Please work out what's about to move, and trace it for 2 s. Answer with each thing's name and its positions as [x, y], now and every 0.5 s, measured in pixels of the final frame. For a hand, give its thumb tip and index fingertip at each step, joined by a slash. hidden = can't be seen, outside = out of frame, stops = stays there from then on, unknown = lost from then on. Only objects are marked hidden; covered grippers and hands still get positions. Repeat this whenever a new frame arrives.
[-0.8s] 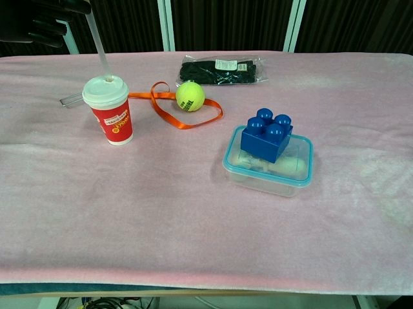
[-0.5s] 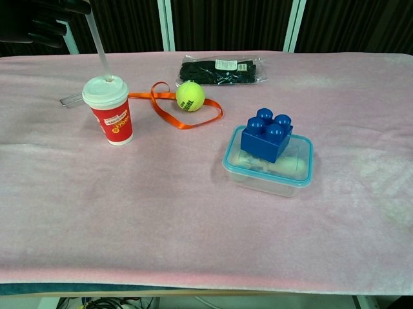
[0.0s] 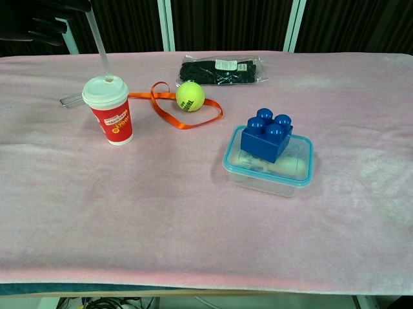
translucent plastic straw: [92, 21] [92, 23] [92, 23] [94, 33] [112, 91]
black five-fingered robot hand: [88, 6]/[85, 6] [90, 8]/[85, 8] [88, 8]/[84, 8] [89, 17]/[85, 15] [94, 22]/[79, 19]

